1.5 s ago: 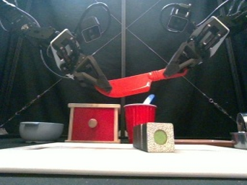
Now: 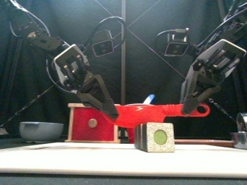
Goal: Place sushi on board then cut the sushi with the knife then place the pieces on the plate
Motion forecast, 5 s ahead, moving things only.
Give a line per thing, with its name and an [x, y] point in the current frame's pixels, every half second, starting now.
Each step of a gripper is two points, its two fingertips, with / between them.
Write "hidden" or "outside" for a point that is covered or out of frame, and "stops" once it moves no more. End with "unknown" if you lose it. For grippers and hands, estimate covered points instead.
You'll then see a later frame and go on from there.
red plastic knife: [151, 114] [154, 128] [153, 133] [154, 122] [156, 107] [155, 109] [156, 109] [156, 116] [155, 127] [155, 127] [154, 105]
left gripper: [117, 119]/[114, 115] [117, 131]/[115, 128] [118, 137]/[115, 133] [120, 124]/[117, 121] [120, 109]/[117, 106] [119, 115]/[117, 112] [120, 115]/[117, 112] [118, 122]/[116, 118] [118, 132]/[115, 128] [117, 132]/[115, 129] [118, 112]/[116, 109]
right gripper: [184, 114]/[182, 110] [188, 130]/[185, 126] [186, 137]/[184, 132] [185, 125]/[183, 121] [190, 110]/[187, 106] [192, 108]/[189, 104] [192, 108]/[189, 105] [193, 115]/[190, 111] [192, 127]/[189, 123] [191, 127]/[188, 123] [190, 103]/[188, 100]

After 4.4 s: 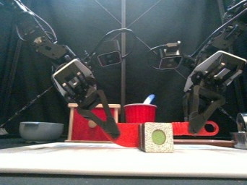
red plastic knife: [155, 133] [153, 105] [157, 106] [157, 106] [158, 107] [158, 107] [158, 108] [158, 109] [160, 117] [163, 130] [167, 116]
left gripper: [117, 138]/[115, 134] [118, 110]/[115, 108] [120, 117]/[117, 113] [120, 116]/[117, 113] [120, 116]/[117, 113] [120, 117]/[117, 113] [120, 117]/[117, 114] [120, 118]/[117, 115] [118, 126]/[115, 122] [114, 138]/[112, 133] [110, 122]/[112, 118]
right gripper: [191, 134]/[188, 129] [188, 104]/[186, 100] [196, 100]/[193, 97] [197, 101]/[194, 98] [198, 102]/[195, 99] [198, 103]/[195, 100] [198, 104]/[195, 100] [198, 104]/[195, 101] [203, 114]/[199, 110] [210, 130]/[204, 125] [214, 111]/[207, 107]

